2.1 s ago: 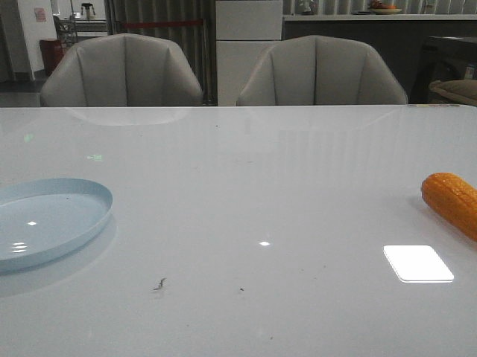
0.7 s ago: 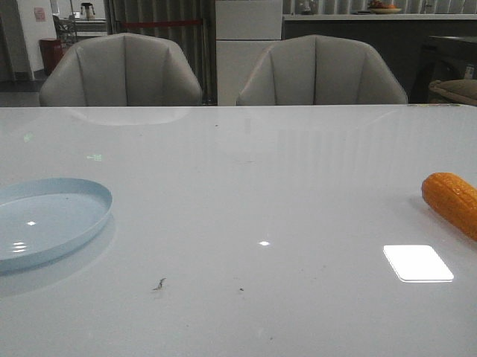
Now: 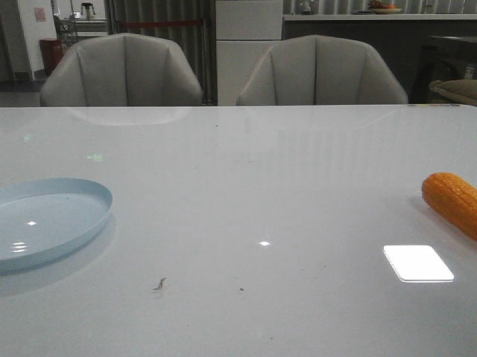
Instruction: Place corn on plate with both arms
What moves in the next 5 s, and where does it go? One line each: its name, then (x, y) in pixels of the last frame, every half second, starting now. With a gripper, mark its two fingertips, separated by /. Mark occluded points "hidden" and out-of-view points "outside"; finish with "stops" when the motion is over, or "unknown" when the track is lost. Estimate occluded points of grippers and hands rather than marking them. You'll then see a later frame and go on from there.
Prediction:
light blue plate: (31, 223) (31, 223) (31, 223) (31, 223) (33, 215) (43, 177) (73, 142) (188, 125) (246, 197) (255, 216) (255, 216)
robot's left gripper: outside outside outside outside outside outside outside/(4, 108) (131, 102)/(139, 98) (182, 208)/(194, 204) (170, 153)/(194, 144) outside

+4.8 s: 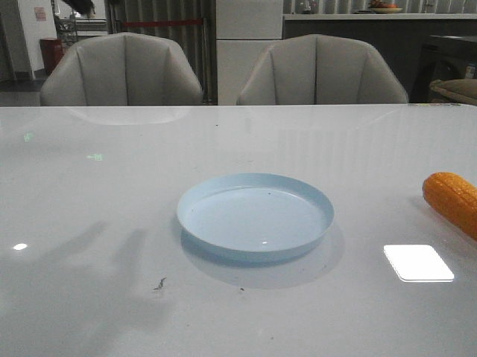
orange corn cob: (460, 207) (460, 207) (460, 207) (460, 207) (460, 207) (460, 207) (461, 207) (461, 196) (377, 115) (287, 154) (266, 196)
robot's left gripper: (96, 9)/(120, 0) outside stops
robot's right gripper: outside outside outside outside (476, 137)/outside (474, 147)/outside (460, 173)/outside (455, 189)/outside (377, 80)/(412, 84) (250, 108)/(284, 111) (244, 173)/(282, 174)

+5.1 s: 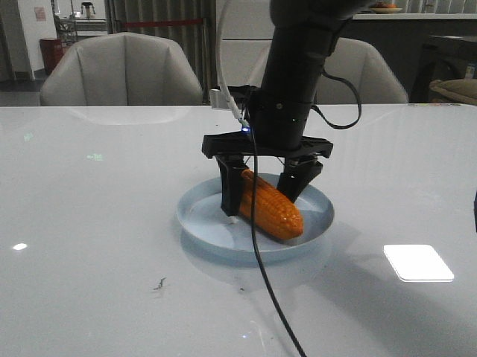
robot's right gripper: (239, 171)/(280, 173) (251, 40)/(295, 49) outside stops

